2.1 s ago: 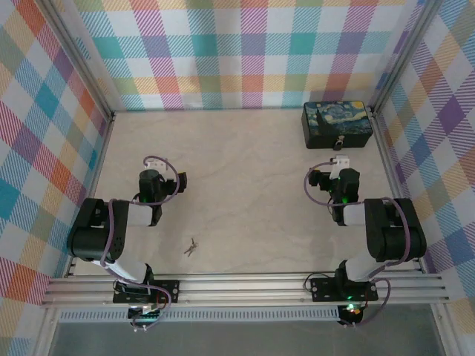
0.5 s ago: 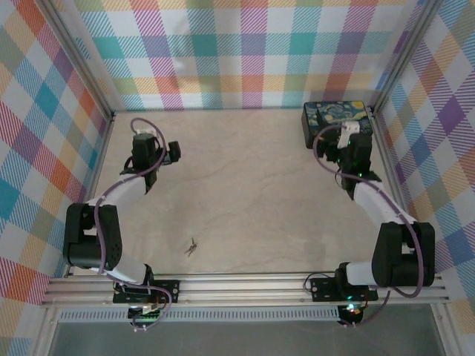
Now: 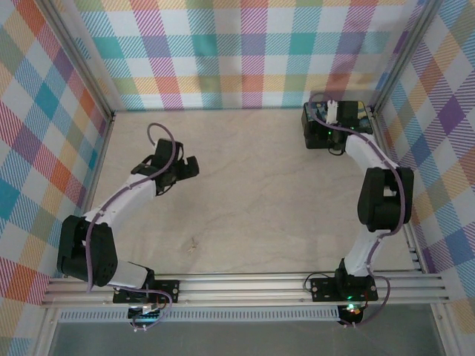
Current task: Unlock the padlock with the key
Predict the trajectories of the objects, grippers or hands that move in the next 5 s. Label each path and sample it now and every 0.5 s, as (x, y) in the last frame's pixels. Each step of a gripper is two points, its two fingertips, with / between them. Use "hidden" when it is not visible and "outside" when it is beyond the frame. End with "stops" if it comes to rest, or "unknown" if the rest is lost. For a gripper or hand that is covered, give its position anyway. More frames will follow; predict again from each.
dark box with Starry Night lid: (337, 125) (337, 125) (313, 140) (287, 157) (261, 173) stops
robot's left gripper: (166, 172)/(191, 166) (180, 177)/(206, 173) (178, 173)/(204, 169) (176, 173)/(202, 168) (186, 189)/(210, 182) (184, 229)/(202, 224) (188, 241)/(199, 239) (191, 238)/(197, 237) (189, 241)/(197, 239) (189, 241)/(195, 240) (192, 240)/(193, 240)
robot's right gripper: (308, 130)/(330, 130) (304, 126)/(325, 126) (292, 140)/(309, 137) (241, 172)/(257, 170) (256, 172)/(274, 171) (270, 189)/(286, 190) (268, 191)/(284, 191) stops

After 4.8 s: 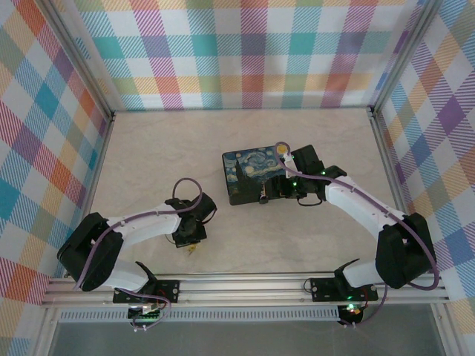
small keys on a ring: (191, 247) (201, 237) hidden hidden hidden (238, 211) stops
robot's left gripper: (191, 241)/(193, 241) (194, 238)/(195, 238) (213, 217)/(213, 217) (228, 201)/(228, 201) (243, 185)/(243, 185) (243, 182)/(243, 182) (228, 215)/(233, 215) (244, 200)/(249, 200) (234, 204)/(242, 205) (234, 210)/(240, 210) (239, 208)/(239, 208)
robot's right gripper: (267, 191)/(281, 191) (266, 191)/(280, 192) (265, 196)/(278, 196) (250, 202)/(258, 201) (245, 192)/(249, 193) (245, 191)/(249, 193) (264, 190)/(270, 193) (265, 193)/(272, 196) stops

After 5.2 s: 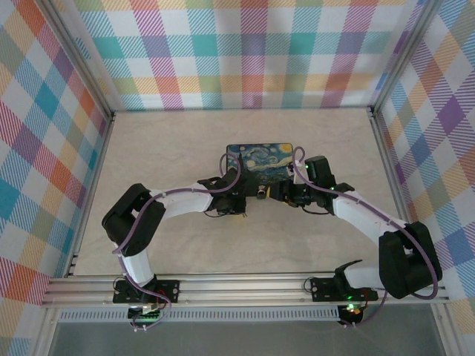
small keys on a ring: (242, 211) (242, 211) (244, 211) (245, 211) (246, 211) (246, 211) hidden hidden hidden (239, 190) (243, 184)
robot's left gripper: (238, 208)/(240, 208) (235, 211)/(243, 210) (240, 209)/(243, 209) (239, 213)/(239, 213) (240, 203)/(250, 204) (242, 200)/(250, 204) (243, 204)/(249, 208) (247, 205)/(248, 205) (249, 202)/(250, 202) (241, 186)/(241, 186) (245, 176)/(245, 176)
robot's right gripper: (268, 194)/(274, 197) (268, 195)/(275, 198) (269, 195)/(276, 198) (270, 199)/(277, 202) (270, 201)/(278, 204) (282, 194)/(289, 198) (284, 194)/(291, 198) (284, 194)/(291, 198) (283, 196)/(290, 200) (275, 201)/(280, 204) (257, 187)/(260, 191)

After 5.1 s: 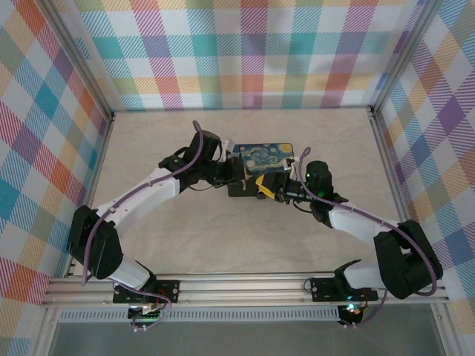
small keys on a ring: (245, 182) (245, 180) (246, 178) (246, 177) (247, 176) (247, 178) (255, 181) (255, 184) (253, 189) (252, 192) (252, 193)
robot's left gripper: (245, 176)/(245, 176) (245, 173)/(245, 173) (245, 171)/(245, 171) (246, 170)/(246, 170) (246, 169)/(246, 169) (246, 170)/(246, 170) (236, 174)/(240, 172) (242, 173)/(246, 171) (250, 173)/(253, 172) (253, 177)/(256, 177) (256, 178)/(256, 178)
robot's right gripper: (257, 181)/(260, 186) (256, 173)/(257, 179) (252, 171)/(253, 177) (249, 168)/(250, 174) (249, 167)/(249, 170) (250, 168)/(250, 169) (257, 173)/(257, 173) (255, 186)/(255, 186) stops

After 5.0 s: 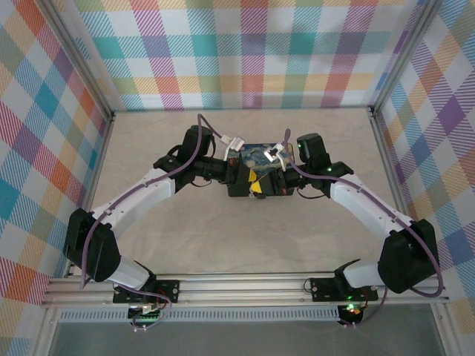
small keys on a ring: (252, 193) (252, 181) (254, 175) (254, 172) (255, 171) (255, 170) (254, 169) (254, 168) (254, 170) (254, 174) (254, 178)
robot's left gripper: (256, 178)/(256, 178) (251, 168)/(251, 168) (251, 161)/(251, 161) (251, 161)/(252, 161) (252, 158)/(252, 158) (253, 156)/(253, 156) (252, 156)/(253, 156) (252, 154)/(252, 154) (244, 159)/(250, 155) (248, 166)/(252, 166) (251, 170)/(253, 170)
robot's right gripper: (253, 187)/(253, 187) (255, 181)/(256, 180) (257, 177)/(260, 178) (258, 168)/(262, 169) (257, 166)/(260, 168) (256, 165)/(259, 167) (254, 166)/(256, 167) (254, 165)/(254, 165) (254, 168)/(254, 168) (254, 172)/(254, 172) (253, 174)/(254, 175)

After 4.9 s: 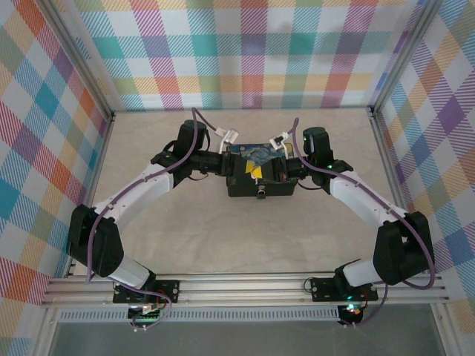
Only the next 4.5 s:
small keys on a ring: (254, 177) (254, 181) (253, 168) (256, 164) (257, 163) (256, 161) (255, 162) (256, 165) (264, 175) (277, 182)
robot's left gripper: (250, 169)/(253, 169) (253, 170)/(253, 170) (254, 159)/(254, 159) (254, 155)/(254, 155) (255, 154)/(255, 154) (255, 152)/(255, 152) (255, 154)/(255, 154) (254, 154)/(254, 154) (245, 160)/(253, 156) (253, 196)/(268, 196)
robot's right gripper: (253, 174)/(254, 174) (253, 175)/(254, 175) (256, 172)/(258, 174) (260, 160)/(263, 164) (261, 158)/(262, 161) (257, 159)/(258, 161) (256, 158)/(256, 160) (256, 160)/(256, 160) (262, 171)/(262, 171) (290, 180)/(290, 180)

